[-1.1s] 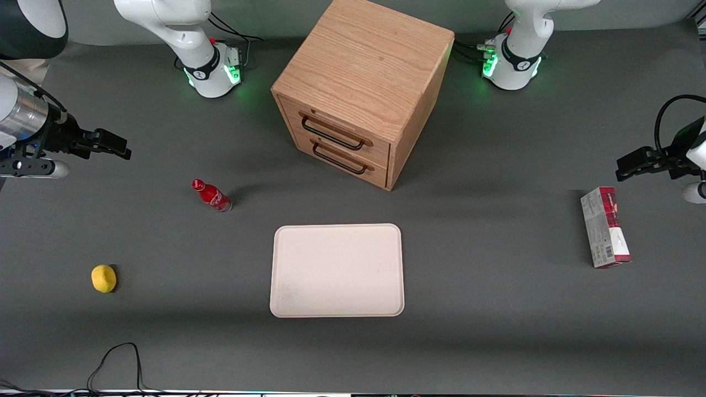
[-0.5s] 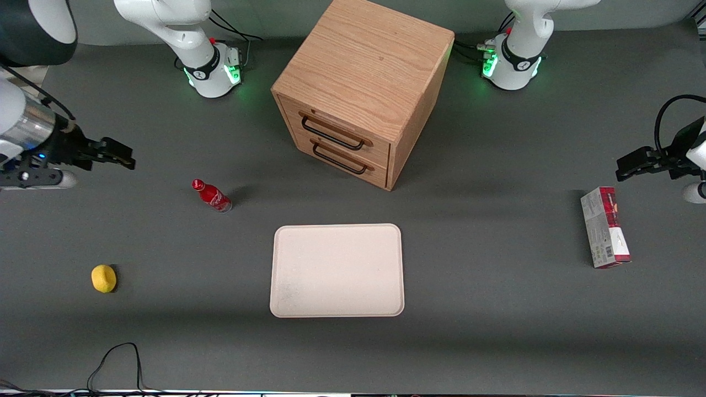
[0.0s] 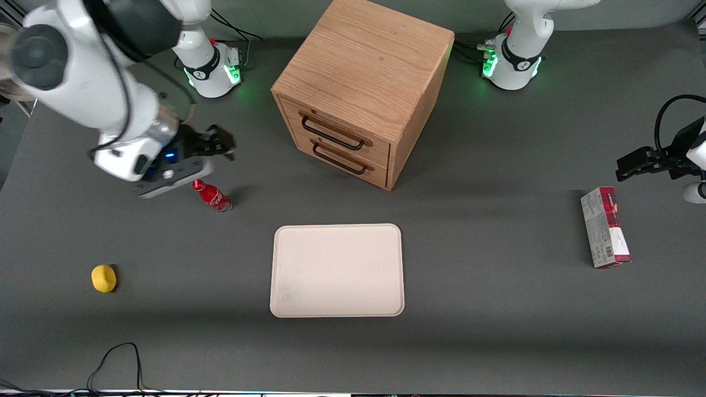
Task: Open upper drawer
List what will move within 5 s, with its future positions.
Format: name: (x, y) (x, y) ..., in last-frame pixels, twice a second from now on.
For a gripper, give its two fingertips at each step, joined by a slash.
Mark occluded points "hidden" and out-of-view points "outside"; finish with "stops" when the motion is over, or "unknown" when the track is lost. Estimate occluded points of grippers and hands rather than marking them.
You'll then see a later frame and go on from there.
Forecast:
upper wooden drawer: (356, 95) (356, 95) (356, 95) (356, 95) (356, 95) (346, 112) (327, 146) (316, 164) stops
gripper: (191, 173)/(230, 158) (281, 148)/(309, 120) (313, 164)/(334, 134) (317, 163)/(335, 134) (320, 167)/(337, 137) (305, 190)/(321, 160) (275, 227)/(293, 195) (251, 249)/(272, 218) (212, 268)/(240, 235) (102, 210)/(142, 195) (81, 144)/(122, 138)

